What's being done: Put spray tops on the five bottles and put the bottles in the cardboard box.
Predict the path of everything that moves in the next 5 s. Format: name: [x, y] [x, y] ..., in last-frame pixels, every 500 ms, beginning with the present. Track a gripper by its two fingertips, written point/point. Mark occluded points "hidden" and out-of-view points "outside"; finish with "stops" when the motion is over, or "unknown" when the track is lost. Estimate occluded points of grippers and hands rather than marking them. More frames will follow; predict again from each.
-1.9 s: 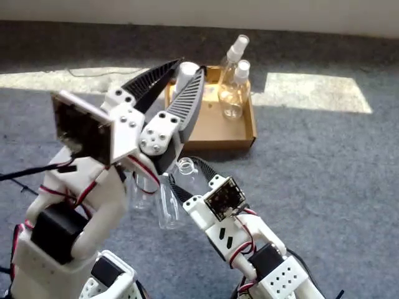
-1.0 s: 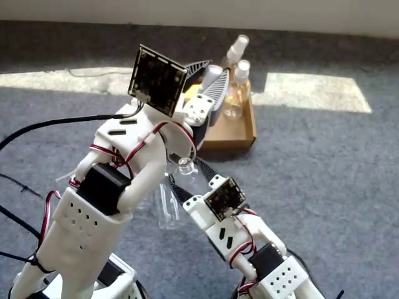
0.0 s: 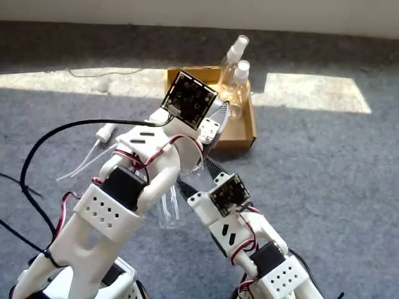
clear plastic bottle: [194, 179] [208, 176] [208, 176] [208, 176] [210, 173] [230, 160] [230, 137] [223, 147] [232, 154] [239, 133] [239, 118]
white spray top with tube: [209, 120] [210, 144] [210, 148] [210, 148] [217, 148] [238, 138] [240, 107] [229, 115] [238, 123] [247, 102] [246, 92]
left gripper: [213, 93]/[229, 102] [213, 121]/[228, 130] [198, 104]/[220, 115] [195, 107]/[216, 119] [180, 123]/[202, 132] [175, 130]/[195, 138] [176, 153]/[203, 169] [190, 160]/[221, 186] stops
right gripper: [175, 173]/[201, 155] [189, 169]/[216, 149] [189, 169]/[216, 149] [189, 169]/[216, 149] [195, 162]/[223, 145] [216, 144]/[246, 137] [215, 117]/[248, 109] [206, 128]/[240, 117] [215, 134]/[247, 125] [224, 109]/[254, 104] [225, 97]/[253, 93]

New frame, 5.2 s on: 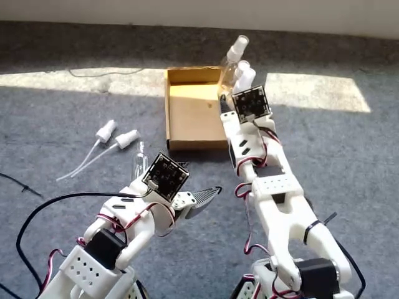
right gripper: [223, 95]/[251, 91] [222, 97]/[250, 92] [224, 99]/[252, 94] [226, 100]/[254, 96] [228, 100]/[259, 96] [231, 98]/[266, 95] [233, 95]/[270, 92] [233, 90]/[271, 88] [233, 86]/[271, 83] [233, 81]/[272, 78] [234, 78]/[272, 75]

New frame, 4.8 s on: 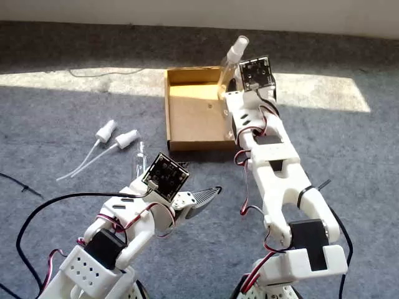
clear plastic bottle: hidden hidden hidden hidden [167, 197] [167, 197] [167, 197] [165, 197] [166, 196] [173, 201] [189, 211]
left gripper: [189, 163]/[221, 188] [189, 163]/[221, 188] [189, 163]/[221, 188] [187, 161]/[219, 186] [181, 158]/[214, 181] [76, 132]/[113, 134] [0, 129]/[35, 126] outside outside outside outside
right gripper: [234, 78]/[272, 75] [234, 78]/[272, 75] [235, 72]/[274, 69] [232, 55]/[275, 52] [220, 35]/[268, 30] [186, 96]/[229, 81] [157, 172]/[191, 154] [153, 184]/[183, 168] [154, 190]/[183, 175] [162, 196]/[189, 181] [174, 206]/[200, 191]

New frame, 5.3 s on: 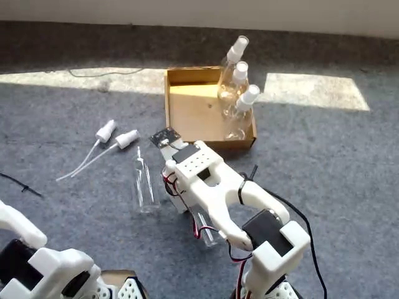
clear plastic bottle: [199, 217] [199, 222] [198, 226] [198, 226] [199, 226] [200, 222] [201, 220] hidden hidden hidden hidden
left gripper: outside outside outside outside outside outside outside [46, 138]/[79, 141] [117, 118]/[143, 132] [118, 132]/[143, 147] [118, 129]/[136, 141]
right gripper: [181, 212]/[206, 196] [183, 221]/[208, 204] [185, 230]/[209, 211] [182, 226]/[207, 208] [183, 227]/[205, 211] [180, 217]/[202, 201] [184, 208]/[206, 193] [195, 210]/[219, 193] [196, 207]/[219, 190] stops

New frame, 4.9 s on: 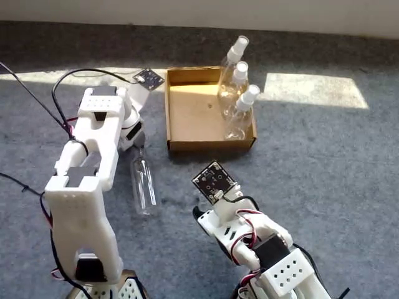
white spray top with tube: [114, 148] hidden [124, 112] [153, 85] [168, 83] [176, 89] [185, 94] [198, 133] [203, 152] stops
left gripper: [123, 135]/[142, 147] [99, 109]/[113, 118] [111, 89]/[137, 93] [143, 57]/[169, 62] [159, 54]/[183, 59] [169, 60]/[192, 65] [180, 66]/[202, 70] [199, 111]/[216, 117] [194, 131]/[218, 145] [183, 107]/[213, 120] [180, 106]/[210, 119]
right gripper: [196, 207]/[219, 190] [193, 202]/[217, 185] [181, 173]/[205, 155] [176, 164]/[198, 148] [176, 164]/[197, 148] [176, 164]/[197, 148] [176, 164]/[197, 148] [177, 164]/[199, 148] [186, 161]/[211, 143] stops

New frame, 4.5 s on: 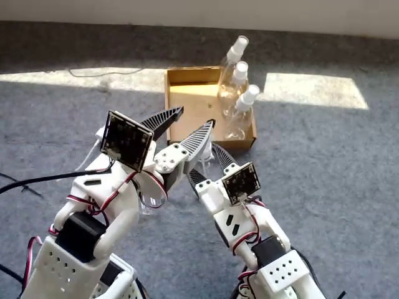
clear plastic bottle: [204, 171] [204, 171] [204, 171] [208, 163] [218, 145] [223, 140] [220, 157] [215, 162] [203, 122] [192, 81] [187, 70]
white spray top with tube: [203, 150] [203, 150] [203, 150] [208, 141] [219, 118] [224, 111] [220, 130] [214, 136] [204, 96] [194, 55] [189, 45]
left gripper: [183, 107]/[213, 120] [180, 106]/[210, 119] [178, 105]/[207, 117] [168, 111]/[198, 124] [149, 128]/[181, 143] [147, 143]/[180, 162] [171, 153]/[203, 181] [181, 159]/[212, 191] [136, 148]/[169, 167] [91, 137]/[127, 142] [76, 132]/[112, 133]
right gripper: [186, 161]/[211, 143] [186, 161]/[211, 143] [186, 161]/[211, 143] [191, 150]/[216, 134] [201, 123]/[231, 112] [205, 115]/[237, 105] [199, 134]/[231, 122] [193, 141]/[225, 128] [184, 101]/[215, 90] [176, 60]/[206, 52] [172, 50]/[201, 43]

